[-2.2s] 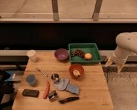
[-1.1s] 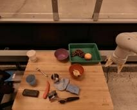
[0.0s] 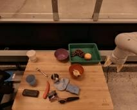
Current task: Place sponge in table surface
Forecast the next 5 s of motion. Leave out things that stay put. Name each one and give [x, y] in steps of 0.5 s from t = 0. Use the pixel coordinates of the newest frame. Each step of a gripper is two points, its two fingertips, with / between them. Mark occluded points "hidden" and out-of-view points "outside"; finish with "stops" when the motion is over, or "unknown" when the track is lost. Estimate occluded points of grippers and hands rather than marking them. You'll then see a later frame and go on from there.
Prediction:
robot's right gripper: [105, 65]/[120, 71] [89, 68]/[103, 69] [83, 73]/[96, 72] [82, 74]/[95, 73] [75, 82]/[87, 81] [70, 86]/[82, 83] [68, 87]/[80, 83] [66, 88]/[77, 83] [67, 89]/[78, 84] [67, 90]/[78, 86] [71, 89]/[76, 87]

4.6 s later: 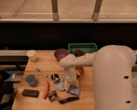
blue sponge: [74, 90] [73, 89] [73, 89] [73, 88] [74, 86] stops
grey cloth: [61, 84] [62, 83] [63, 81] [64, 80] [65, 79] stops
robot's right gripper: [67, 90]/[78, 86] [72, 89]/[76, 87] [74, 88]/[75, 87] [76, 85]/[76, 85] [77, 84]/[78, 84] [77, 85]/[84, 84] [74, 85]/[89, 83] [73, 85]/[88, 84] [73, 85]/[87, 83] [72, 85]/[85, 84] [76, 86]/[81, 86]

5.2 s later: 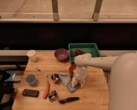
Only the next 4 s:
blue sponge: [74, 86] [72, 86] [73, 85] [74, 81] [74, 79] [73, 81] [72, 84] [70, 87] [70, 87]
robot's right gripper: [77, 86]/[79, 86] [78, 85]/[79, 85] [79, 83]/[80, 83] [81, 78]/[82, 78] [81, 76]/[82, 76] [80, 79]/[81, 79] [78, 81]/[79, 81] [76, 84]/[78, 84] [72, 85]/[82, 84]

